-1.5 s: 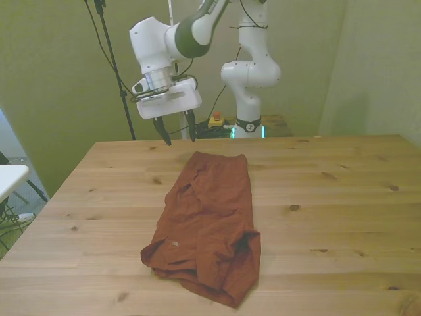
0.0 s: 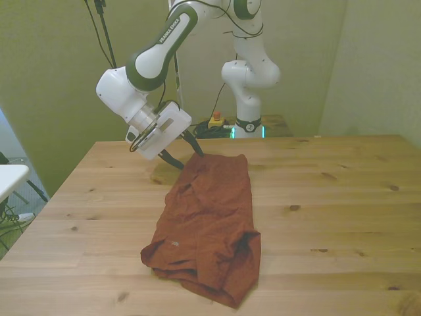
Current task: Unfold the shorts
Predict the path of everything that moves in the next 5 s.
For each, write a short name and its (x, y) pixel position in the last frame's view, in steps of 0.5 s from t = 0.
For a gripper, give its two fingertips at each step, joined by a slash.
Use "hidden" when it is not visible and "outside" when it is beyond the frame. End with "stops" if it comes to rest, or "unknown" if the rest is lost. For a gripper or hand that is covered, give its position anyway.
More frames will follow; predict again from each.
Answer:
rust-red shorts: (208, 230) (208, 230) (208, 229) (209, 228) (210, 227) (220, 224) (238, 217) (260, 204) stops
gripper: (184, 168)/(201, 155) (197, 163)/(208, 155) (200, 160)/(204, 157) (200, 154)/(200, 154) (210, 147)/(210, 147) (270, 149)/(270, 149) (299, 135)/(299, 135) (295, 127)/(295, 127) (281, 127)/(289, 120) (229, 157)/(256, 149) (226, 188)/(256, 190)

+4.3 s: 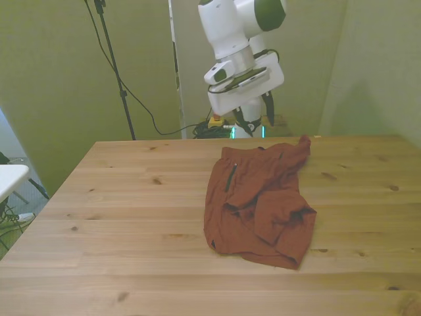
gripper: (248, 138)/(266, 129) (220, 182)/(250, 180) (255, 185)/(285, 189) (244, 173)/(273, 177) (242, 183)/(270, 186) (243, 183)/(270, 186) (247, 183)/(264, 185) (253, 181)/(259, 182) (254, 181)/(254, 181) (274, 185)/(274, 185) (313, 195)/(313, 195)

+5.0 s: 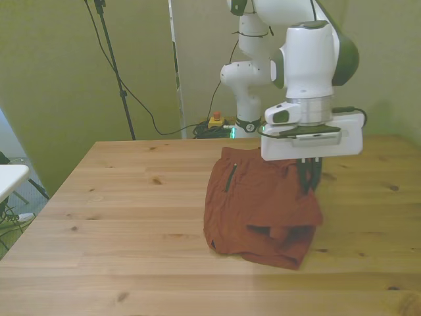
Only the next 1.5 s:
rust-red shorts: (262, 206) (277, 206) (286, 206) (285, 208)
gripper: (313, 195)/(313, 195) (360, 198)/(360, 198) (367, 208)/(367, 208) (369, 192)/(379, 189)

